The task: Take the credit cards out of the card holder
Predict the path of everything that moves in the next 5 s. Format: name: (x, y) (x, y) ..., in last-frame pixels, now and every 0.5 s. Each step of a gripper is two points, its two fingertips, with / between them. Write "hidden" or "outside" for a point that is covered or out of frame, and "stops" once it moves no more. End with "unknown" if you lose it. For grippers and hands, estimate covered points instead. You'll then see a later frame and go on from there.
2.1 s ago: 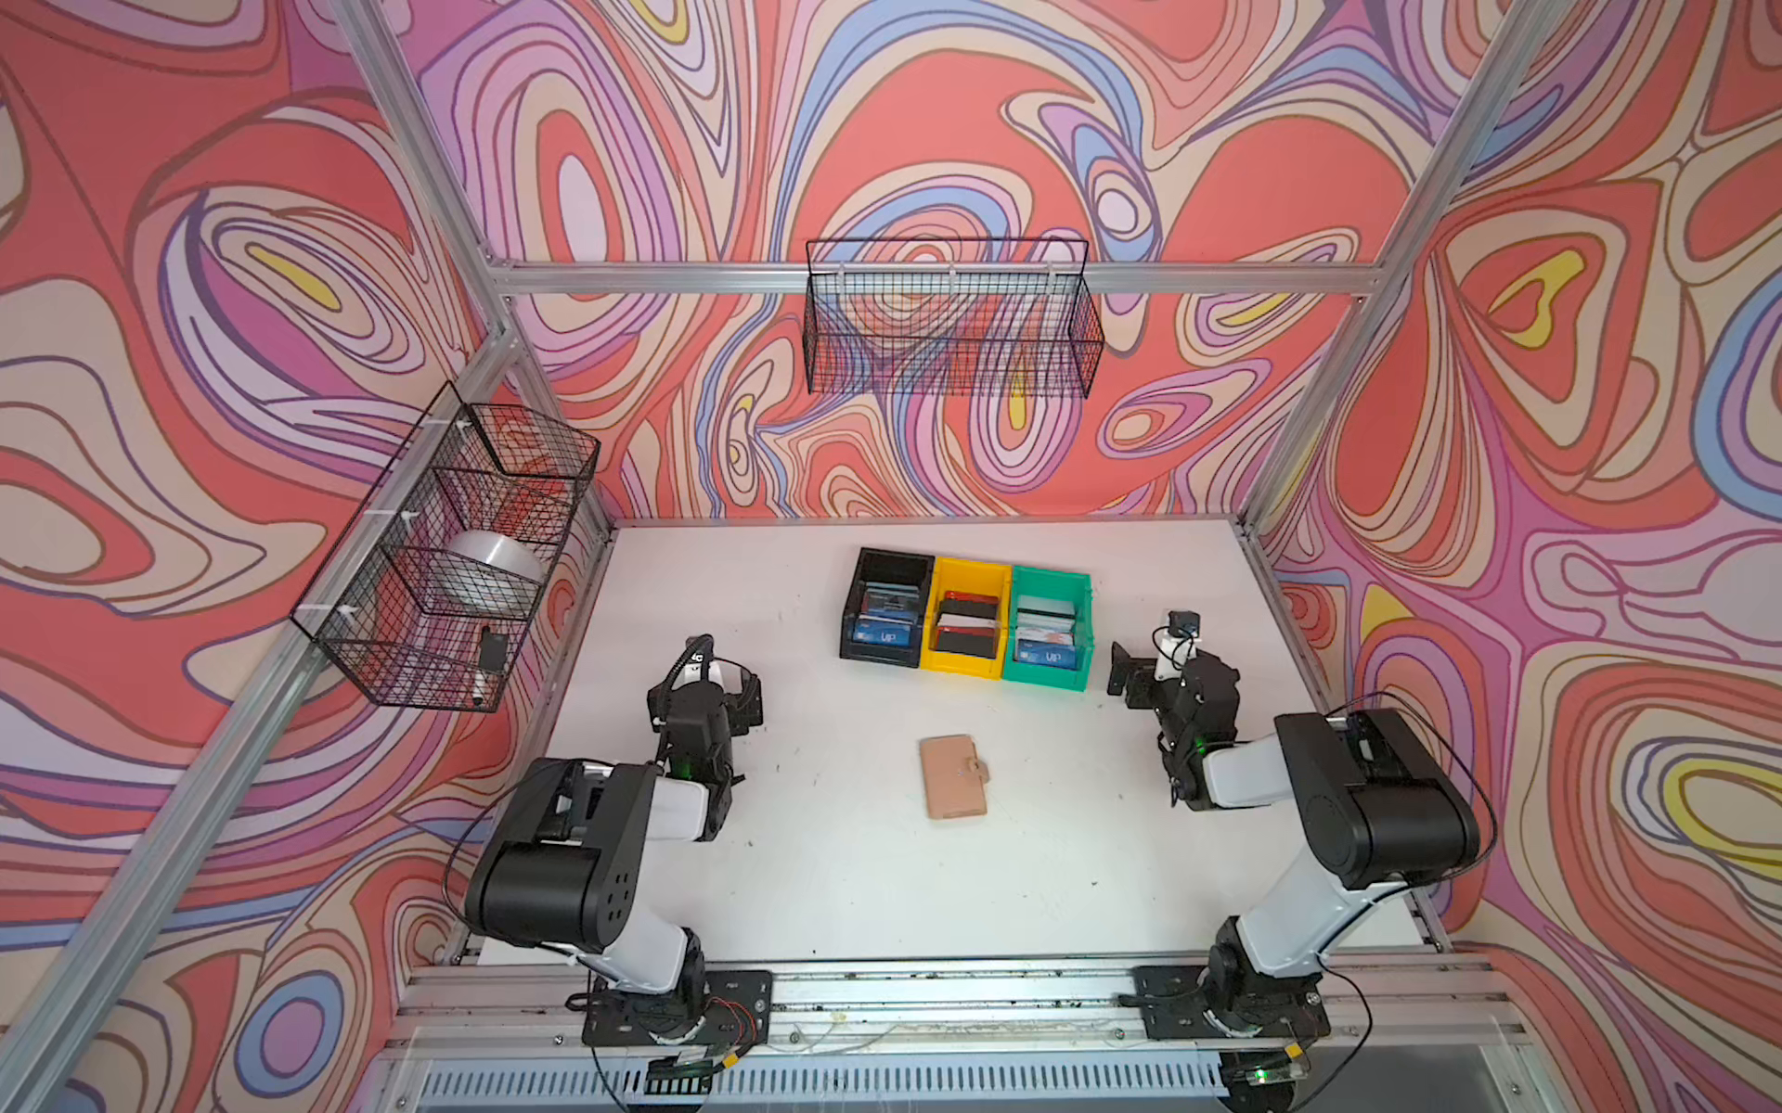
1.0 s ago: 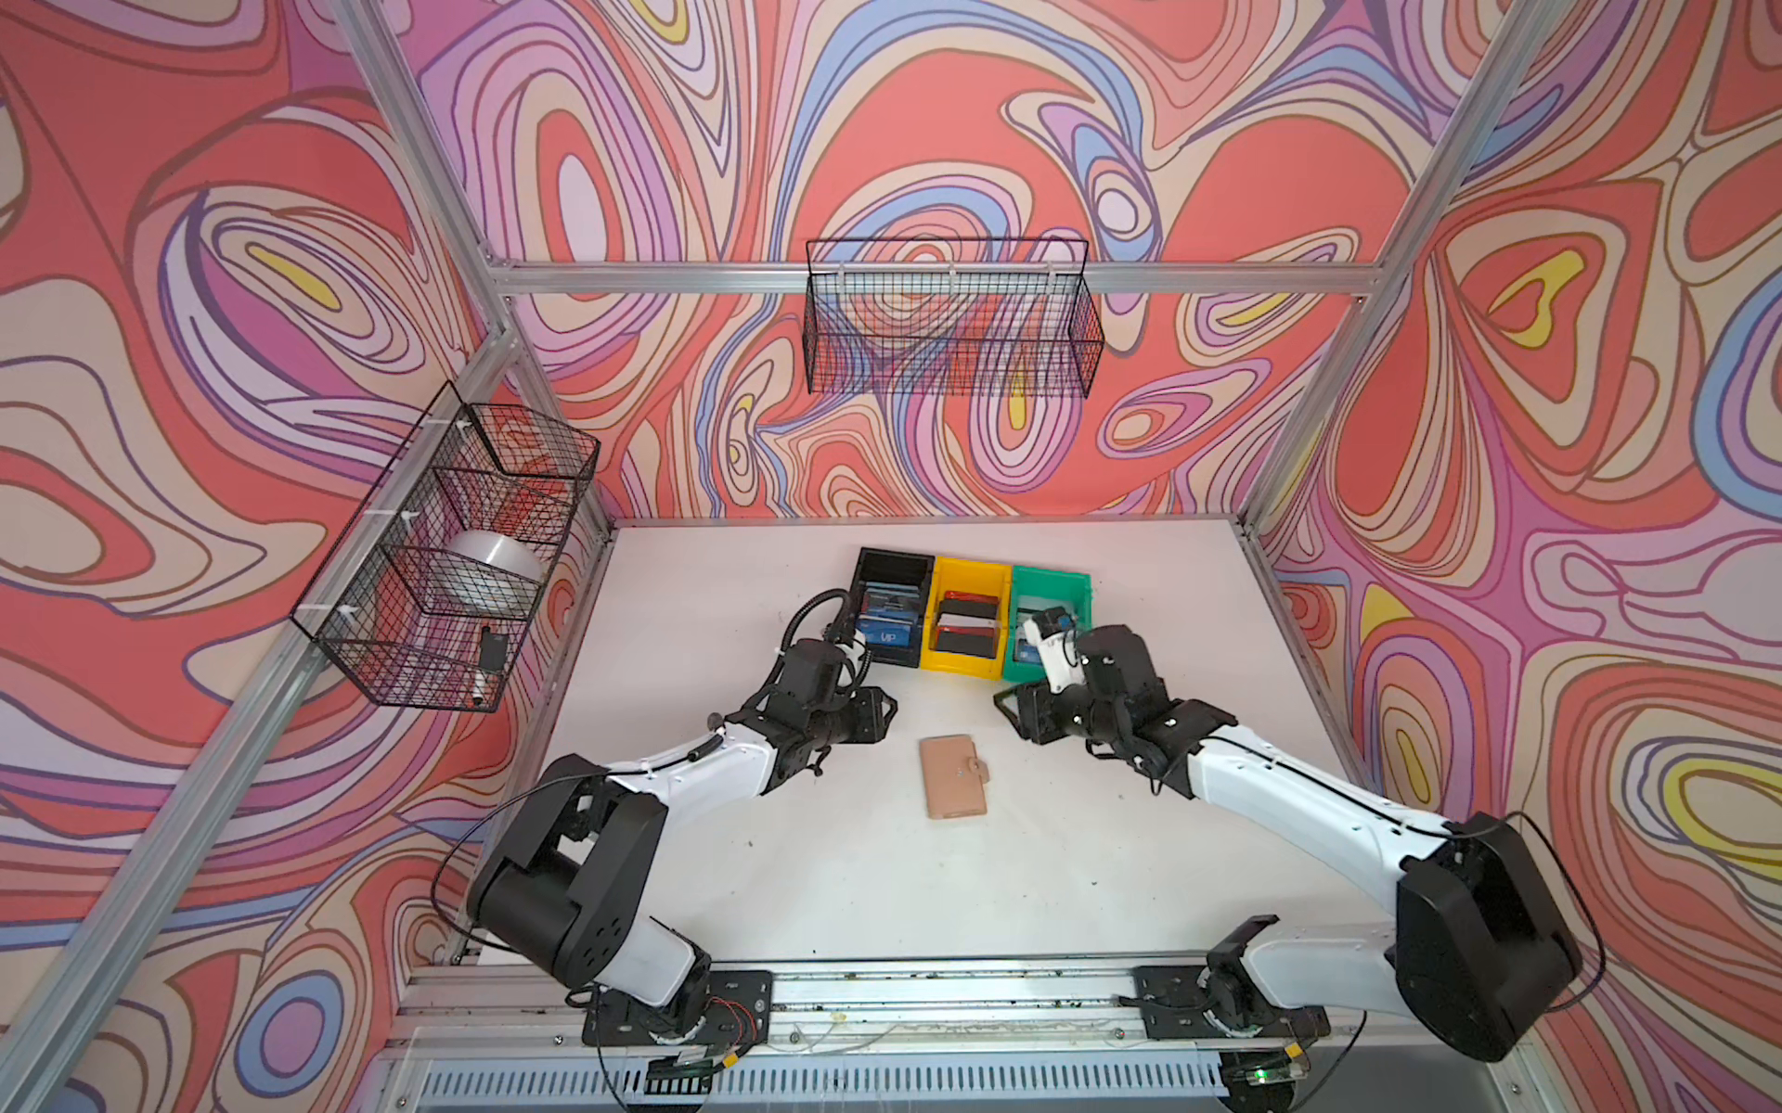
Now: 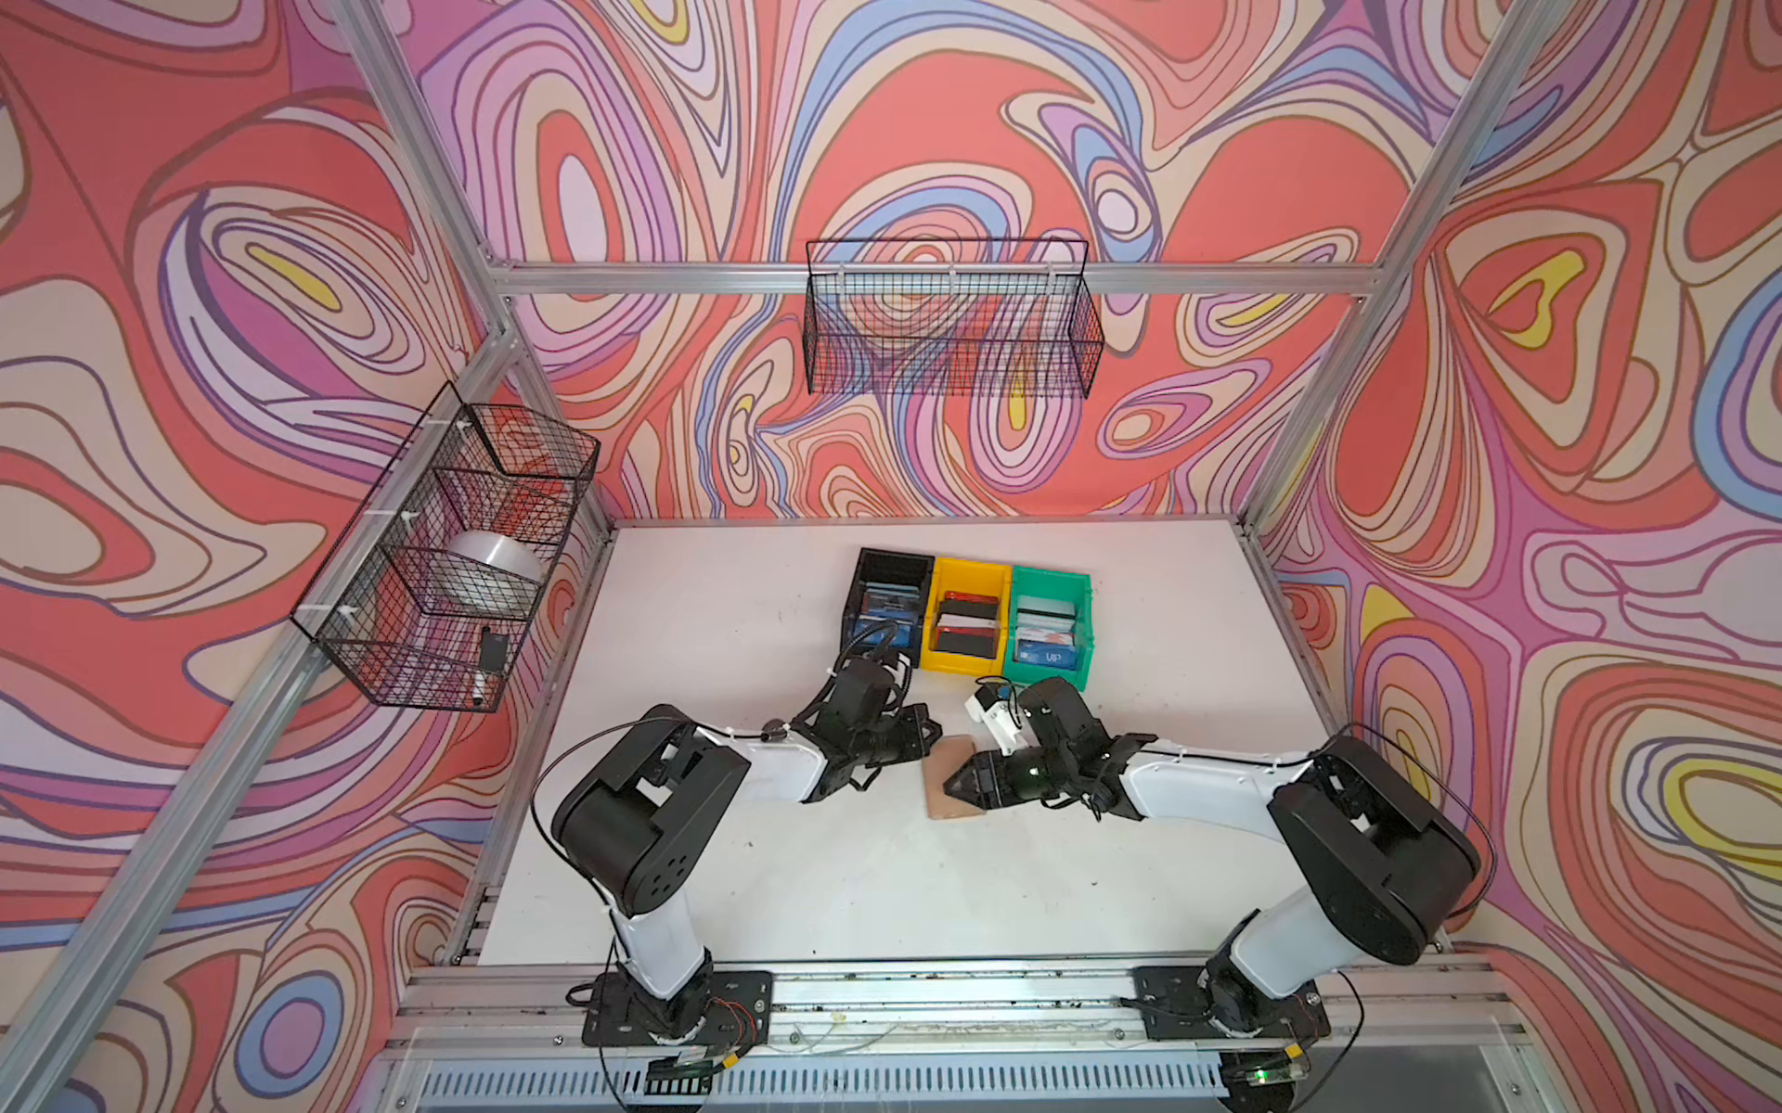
tan card holder: (952, 776) (957, 776) (955, 778) (950, 781) (948, 781) (947, 779) (942, 779) (932, 781) (925, 782) stops
robot's left gripper: (942, 732)/(942, 732) (956, 744)/(956, 744) (959, 738)/(959, 738) (934, 751)/(934, 751) (924, 776)/(924, 776) (894, 765)/(894, 765) (870, 764)/(870, 764) (860, 760)/(860, 760) (860, 749)/(860, 749) (886, 723)/(886, 723) (884, 761)/(884, 761)
robot's right gripper: (945, 788)/(961, 786) (968, 770)/(988, 770) (958, 763)/(977, 763) (955, 766)/(974, 766) (946, 766)/(962, 767) (927, 767)/(938, 768) (909, 764)/(919, 765) (886, 766)/(897, 767) (876, 775)/(895, 775) stops

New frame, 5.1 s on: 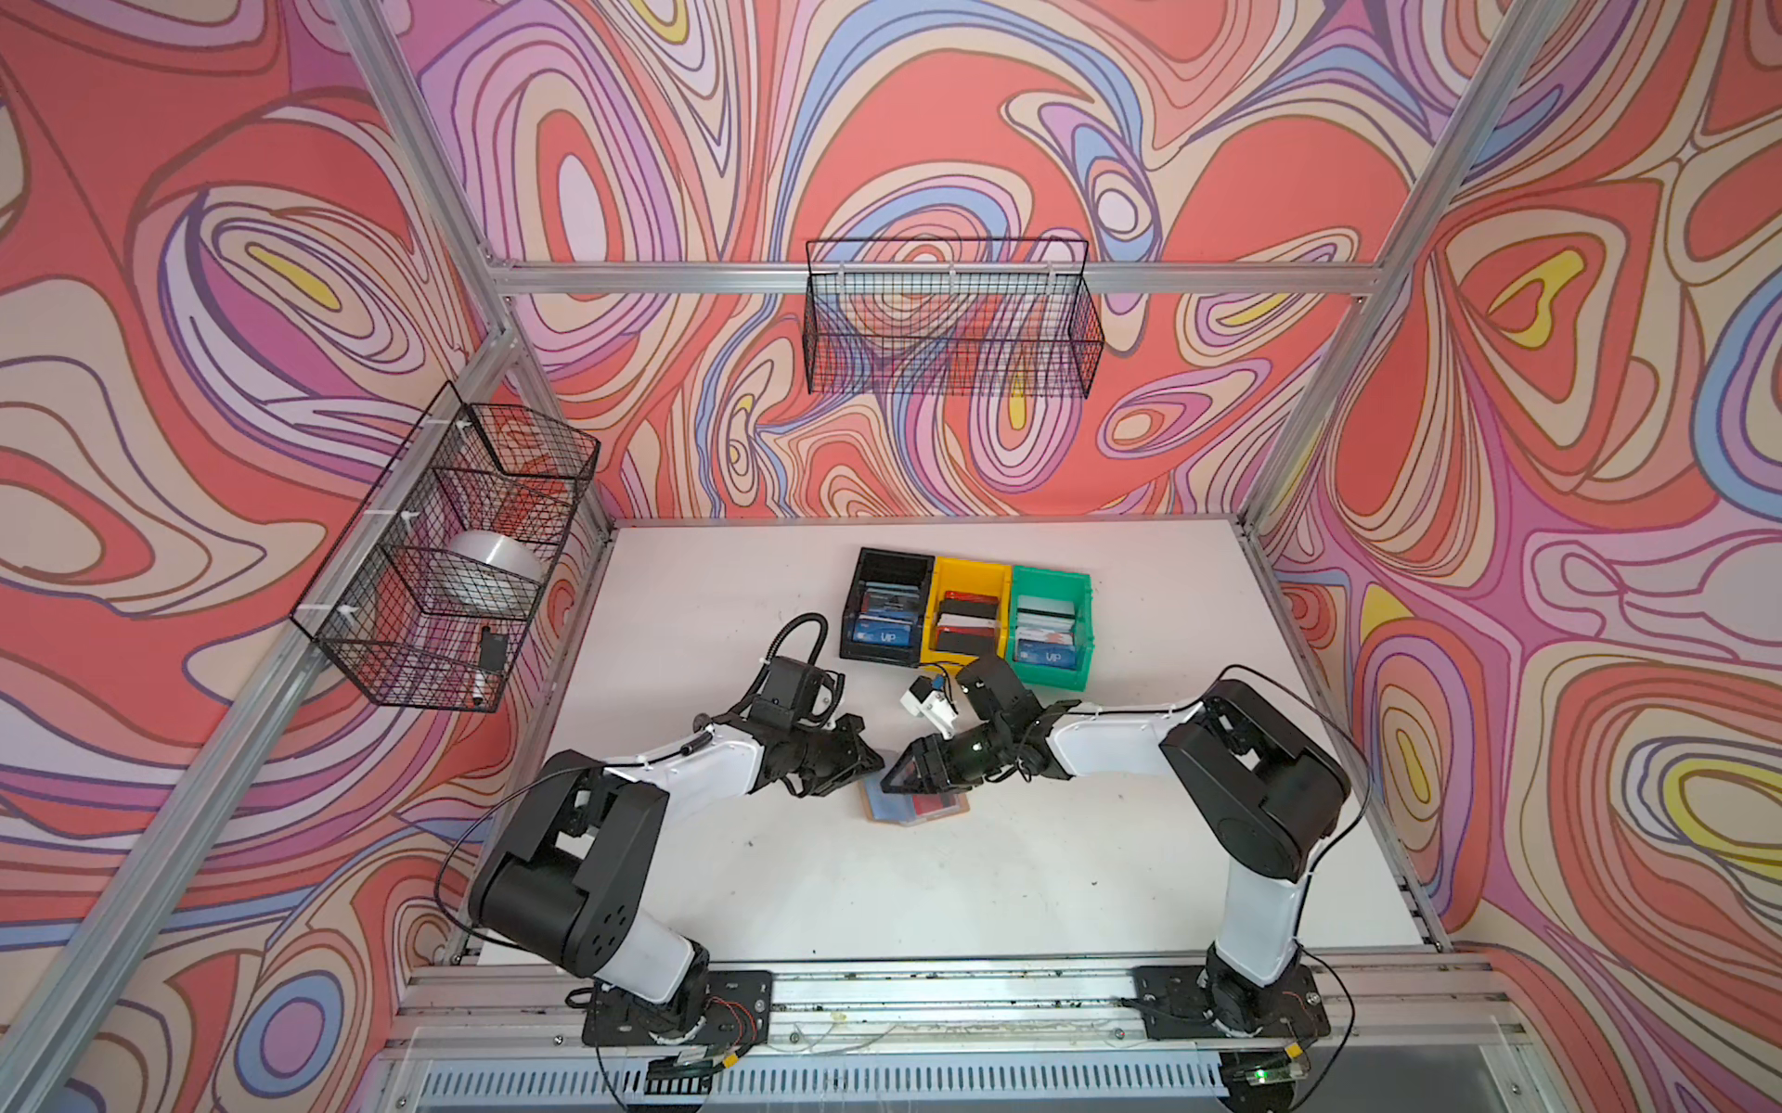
robot's right gripper: (882, 787)/(904, 786) (907, 767)/(936, 763) (921, 772)/(952, 769) (909, 771)/(938, 768) (901, 768)/(927, 764) (891, 779)/(913, 778) (898, 779)/(923, 777) stops

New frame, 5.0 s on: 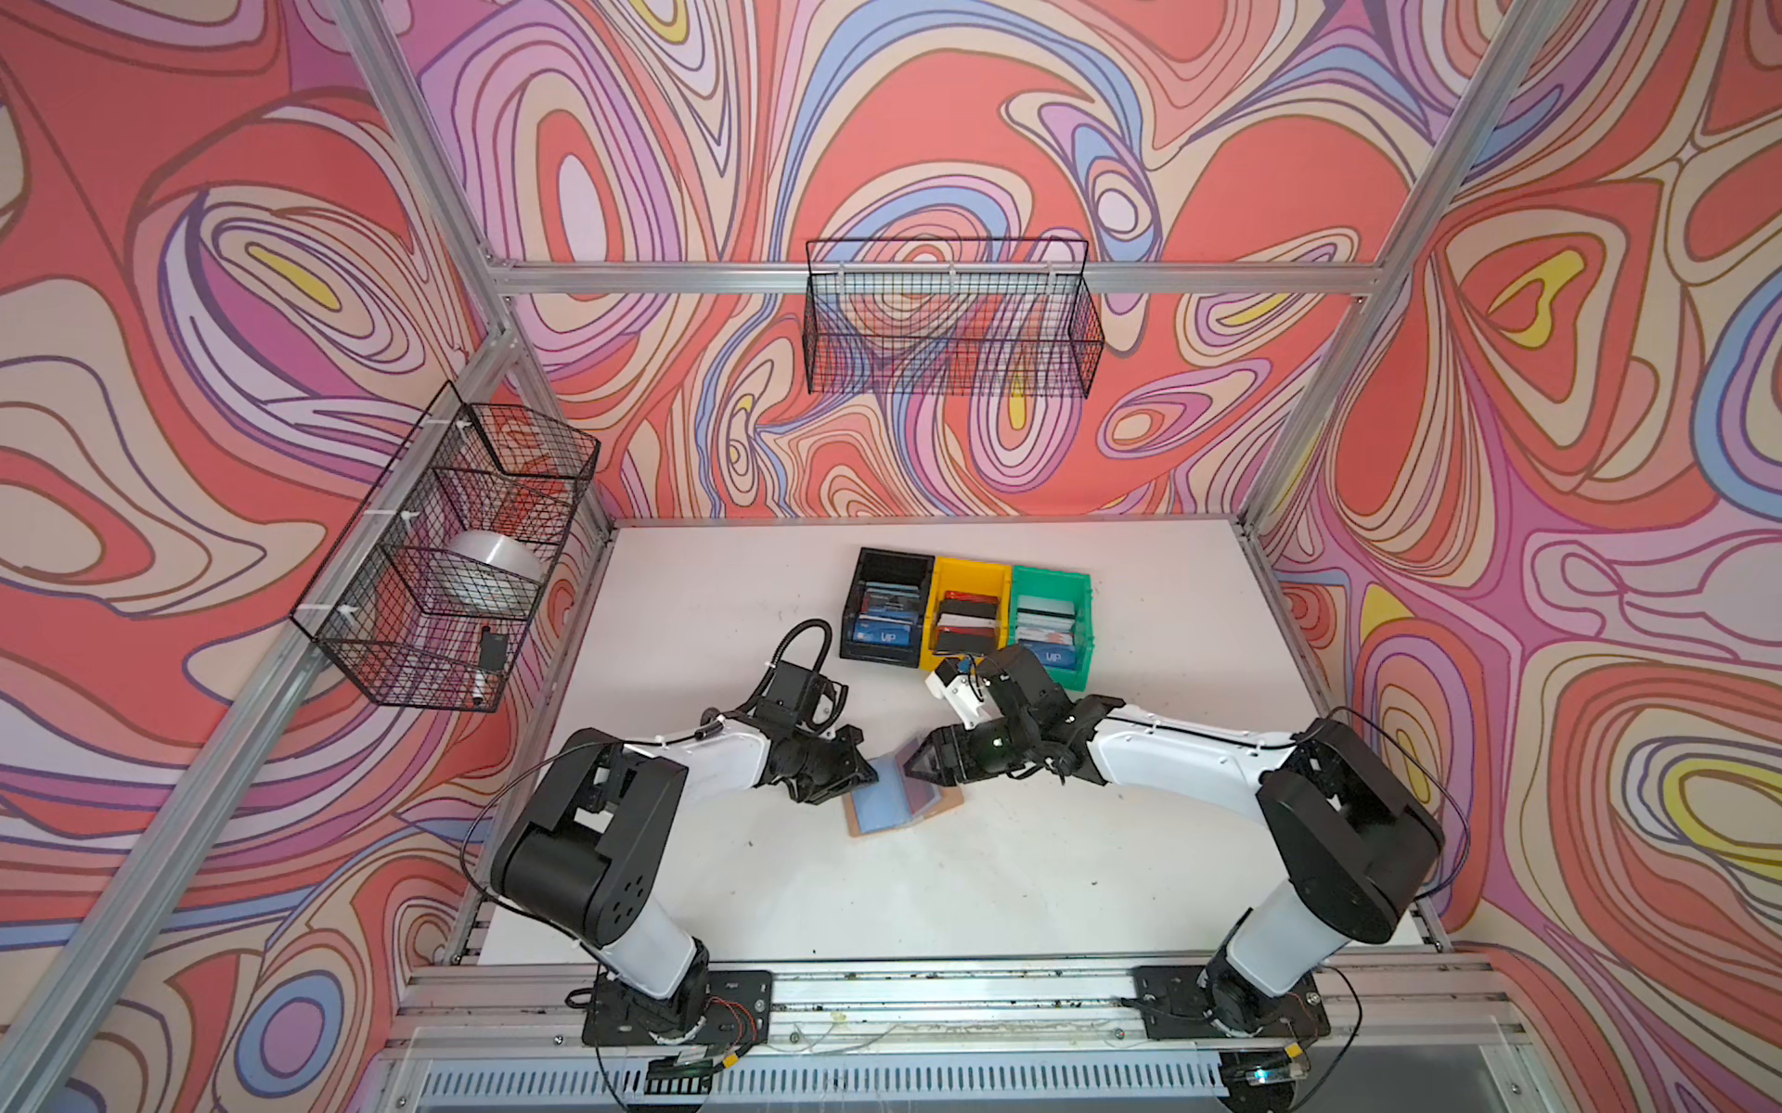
robot's right gripper: (905, 770)/(930, 766) (895, 769)/(918, 766) (879, 784)/(901, 782) (886, 780)/(910, 777) (929, 752)/(960, 745) (899, 756)/(920, 749) (892, 785)/(911, 780) (907, 776)/(924, 775) (902, 783)/(914, 783) stops

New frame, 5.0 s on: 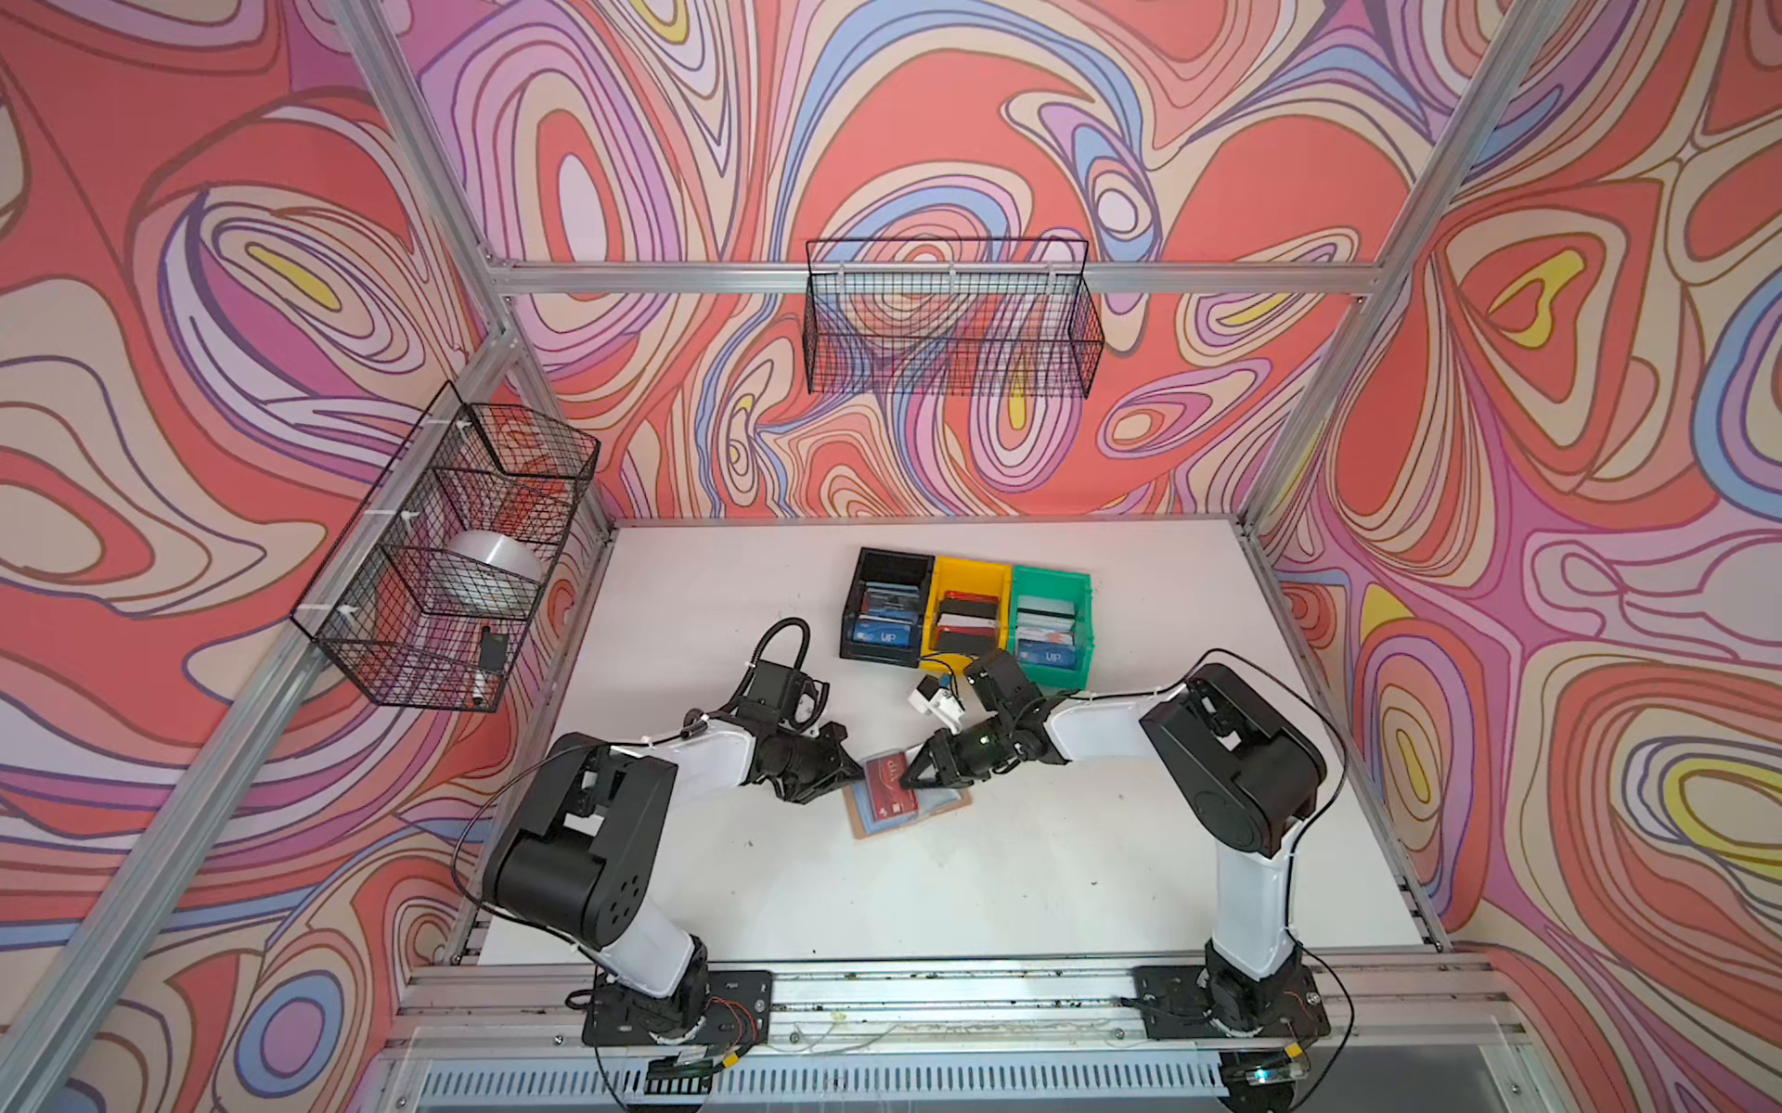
red credit card: (888, 787) (888, 787) (888, 787) (888, 787) (888, 787) (899, 781) (914, 770) (926, 721) (941, 640) (968, 598) (972, 600)
robot's right gripper: (901, 784)/(907, 784) (903, 783)/(910, 784) (906, 783)/(912, 783) (908, 783)/(912, 783) (908, 784)/(910, 784) (916, 781)/(917, 781) (936, 774)/(936, 774) (940, 735)/(941, 735) (949, 632)/(950, 632) (986, 594)/(987, 594) (990, 599)/(991, 598)

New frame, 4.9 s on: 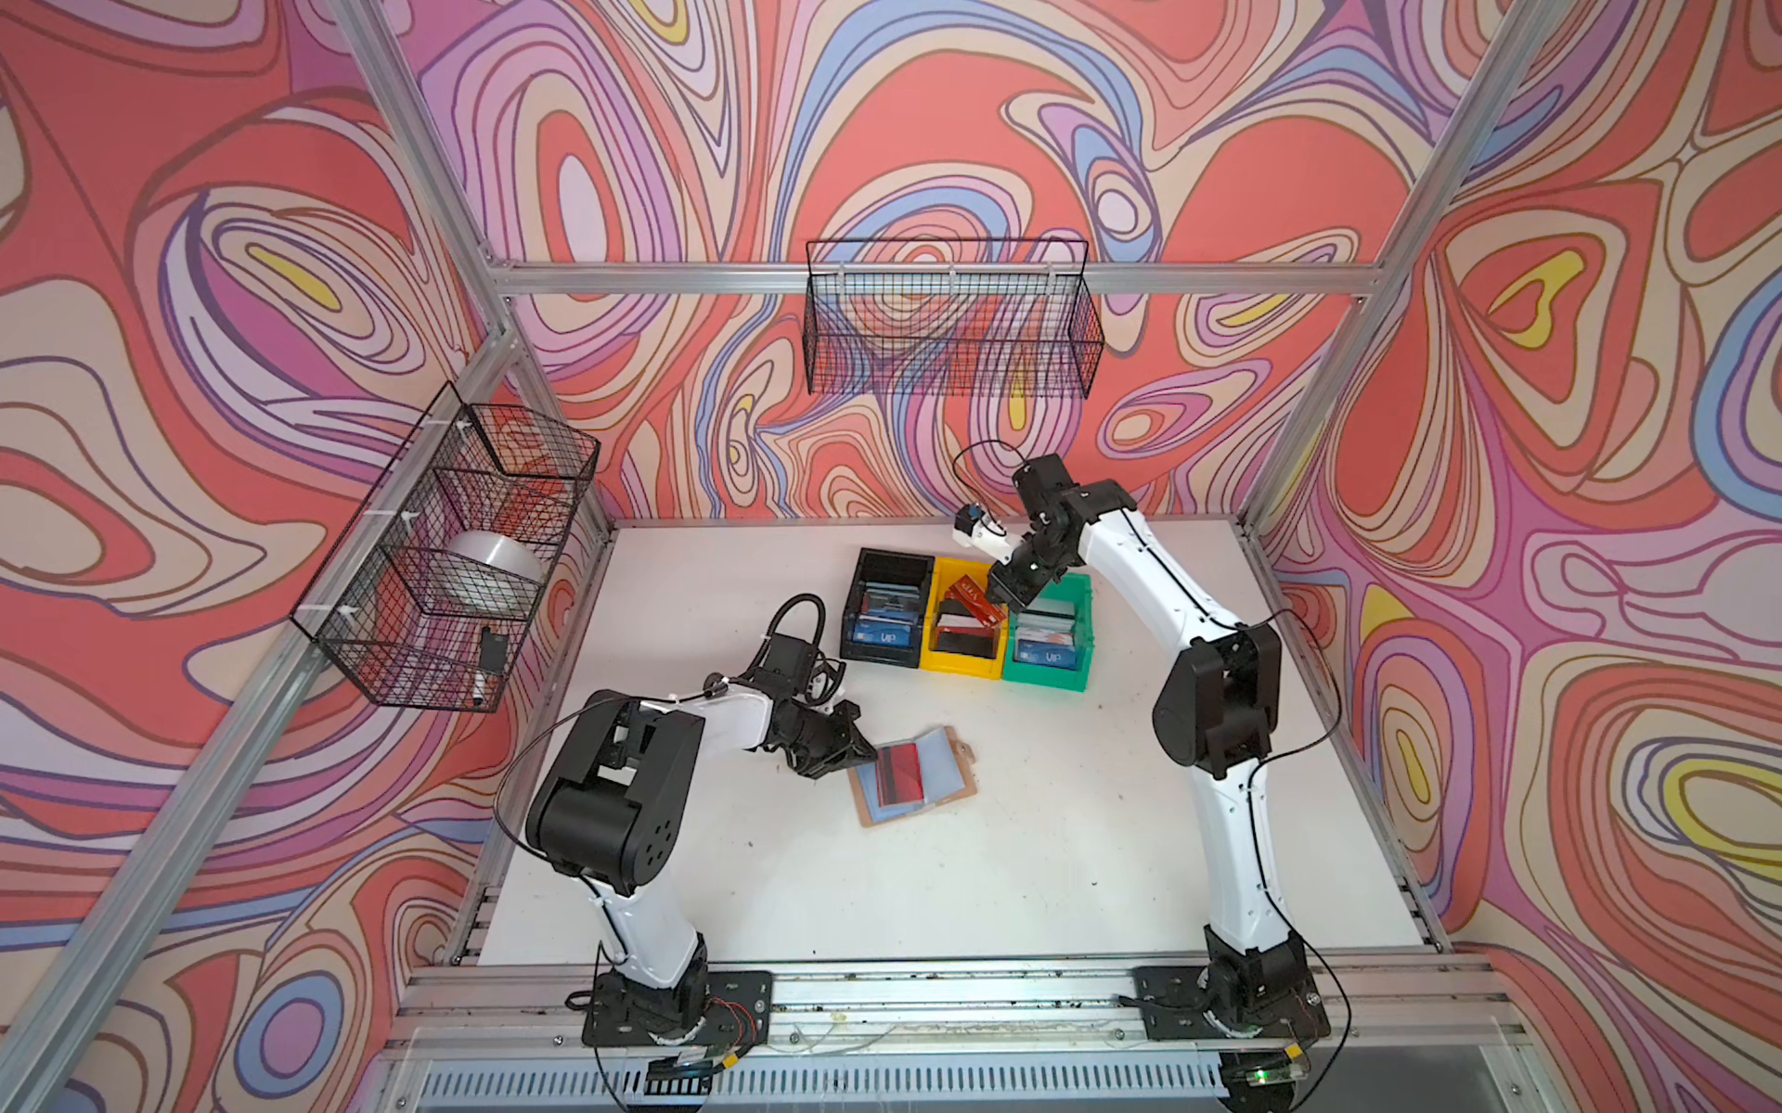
red credit card: (972, 598) (970, 610) (966, 627) stops
robot's right gripper: (990, 598)/(991, 597) (985, 604)/(985, 603) (978, 623)/(978, 622) (979, 629)/(979, 629) (976, 634)/(976, 633) (975, 626)/(975, 625) (972, 633)/(974, 625) (969, 593)/(977, 580) (929, 733)/(938, 730) (924, 762)/(931, 762) (920, 769)/(929, 769)

